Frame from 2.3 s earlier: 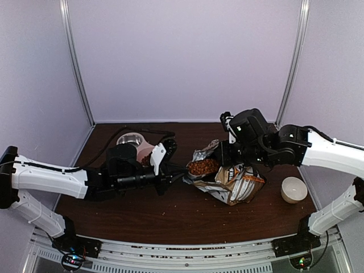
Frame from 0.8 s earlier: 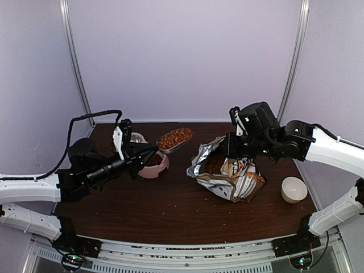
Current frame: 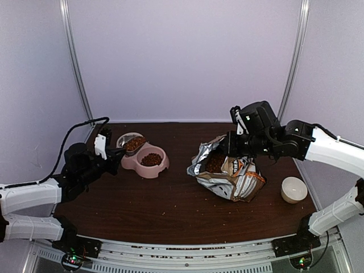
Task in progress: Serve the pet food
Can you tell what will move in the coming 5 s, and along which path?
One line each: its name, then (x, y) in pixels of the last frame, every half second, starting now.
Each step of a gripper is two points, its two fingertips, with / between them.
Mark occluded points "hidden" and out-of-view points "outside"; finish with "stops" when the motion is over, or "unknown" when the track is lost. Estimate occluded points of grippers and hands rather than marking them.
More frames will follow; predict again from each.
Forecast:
metal scoop: (133, 146) (137, 155) (138, 158) (139, 159) (138, 158) (136, 156) (133, 154) (134, 149) (147, 148) (175, 170) (198, 173)
left gripper: (126, 152)/(124, 150) (130, 158)/(128, 155) (133, 159)/(131, 156) (133, 159)/(132, 156) (134, 157)/(133, 154) (133, 154)/(132, 151) (131, 152)/(130, 149) (130, 146)/(130, 143) (136, 146)/(136, 144) (163, 169)/(163, 166) (190, 173)/(190, 170)
right gripper: (218, 146)/(218, 143) (218, 146)/(218, 143) (218, 146)/(218, 143) (219, 146)/(219, 143) (222, 144)/(222, 141) (223, 143)/(223, 140) (224, 142)/(224, 139) (224, 142)/(224, 139) (222, 145)/(222, 142) (218, 153)/(218, 150) (216, 157)/(216, 154)

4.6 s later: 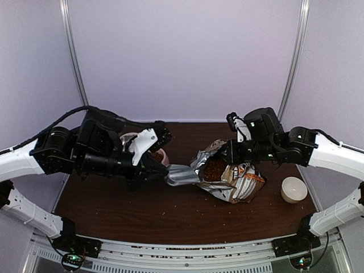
metal scoop: (179, 175) (201, 173) (216, 173) (222, 170) (227, 167) (225, 167) (219, 163) (211, 155) (206, 146) (179, 130) (136, 131)
open pet food bag: (229, 173) (229, 175) (231, 175) (236, 175) (241, 175) stops
left gripper: (168, 173)/(168, 170) (194, 173)/(194, 170) (209, 175)/(209, 171) (215, 171)/(215, 168) (221, 168)/(221, 165) (215, 169)/(215, 166) (205, 166)/(205, 164) (197, 160)/(197, 158) (191, 153)/(191, 150) (167, 137)/(166, 134) (129, 137)/(127, 134)
right gripper: (217, 154)/(217, 151) (216, 157)/(216, 154) (219, 158)/(219, 155) (225, 158)/(225, 155) (232, 158)/(232, 155) (234, 157)/(234, 154) (235, 155)/(235, 152) stops

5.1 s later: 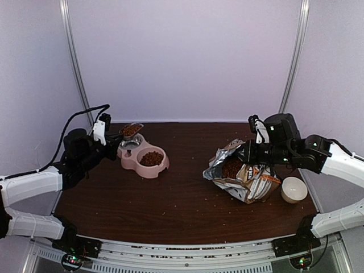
metal scoop: (130, 131) (123, 136) (124, 140) (124, 142) (122, 141) (120, 142) (118, 142) (141, 139) (174, 153) (207, 179) (226, 179)
open pet food bag: (242, 173) (242, 173) (242, 173) (242, 173) (242, 173) (242, 173) (242, 173) (241, 174) (242, 175) (243, 178) (247, 180)
left gripper: (123, 137)/(122, 135) (118, 140)/(116, 137) (118, 141)/(117, 139) (119, 141)/(118, 139) (117, 138)/(117, 136) (116, 139)/(116, 136) (115, 139)/(115, 136) (133, 138)/(133, 135) (164, 153)/(164, 150) (199, 179)/(199, 176) (220, 180)/(220, 177)
right gripper: (235, 153)/(235, 150) (233, 153)/(233, 150) (233, 153)/(233, 150) (233, 153)/(233, 150) (233, 153)/(233, 150) (233, 153)/(233, 150) (233, 153)/(233, 151) (232, 154)/(232, 151) (231, 159)/(231, 156) (230, 166)/(230, 163) (228, 169)/(228, 166)

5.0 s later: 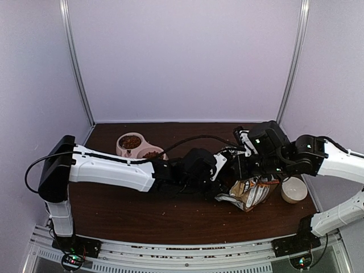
metal scoop: (227, 179) (231, 179) (234, 179) (235, 176) (233, 172) (228, 167) (223, 162) (208, 156) (172, 146) (140, 142) (125, 145)
open pet food bag: (247, 180) (248, 180) (249, 180) (250, 179) (250, 177) (250, 176) (251, 174) stops
left gripper: (221, 180)/(221, 177) (225, 181)/(225, 178) (229, 182)/(228, 179) (227, 180)/(226, 177) (220, 178)/(219, 175) (214, 173)/(214, 171) (209, 169)/(209, 166) (194, 163)/(194, 160) (161, 153)/(160, 151) (134, 150)/(132, 148) (121, 152)/(119, 149)
right gripper: (227, 169)/(227, 167) (230, 169)/(230, 166) (232, 169)/(232, 166) (240, 162)/(240, 159) (243, 159)/(243, 156) (246, 156)/(246, 153) (249, 154)/(249, 151) (252, 152)/(252, 149) stops

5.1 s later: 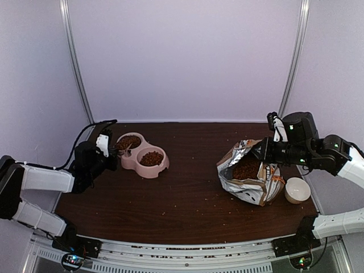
left gripper: (118, 152)/(117, 150) (121, 150)/(119, 147) (121, 151)/(119, 148) (121, 150)/(119, 147) (121, 150)/(119, 147) (121, 150)/(119, 147) (120, 148)/(119, 146) (120, 144)/(119, 142) (119, 143)/(118, 141) (119, 141)/(118, 139) (119, 145)/(117, 143)

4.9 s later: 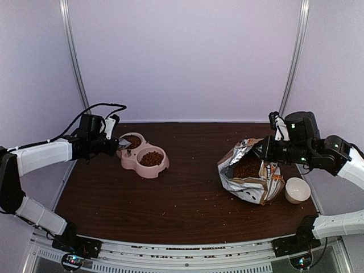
metal scoop: (122, 144) (126, 149) (133, 155) (139, 152) (139, 153) (164, 172) (175, 189) (174, 195) (171, 199) stops
open pet food bag: (250, 172) (250, 172) (250, 172) (251, 172) (251, 172) (251, 172) (250, 174) (250, 175) (248, 178) (234, 193) (224, 204)
left gripper: (118, 144)/(117, 142) (121, 151)/(119, 149) (128, 157)/(127, 154) (135, 154)/(135, 151) (135, 155)/(135, 152) (156, 174)/(156, 170) (168, 192)/(166, 189) (167, 203)/(165, 198) (161, 203)/(165, 192) (154, 175)/(143, 163) (171, 178)/(161, 162)
right gripper: (252, 150)/(252, 147) (253, 150)/(253, 147) (253, 150)/(253, 147) (254, 150)/(254, 147) (255, 151)/(255, 148) (254, 151)/(254, 148) (251, 153)/(251, 150) (248, 156)/(248, 153) (245, 160)/(245, 157) (231, 178)/(230, 175) (226, 180)/(225, 177)

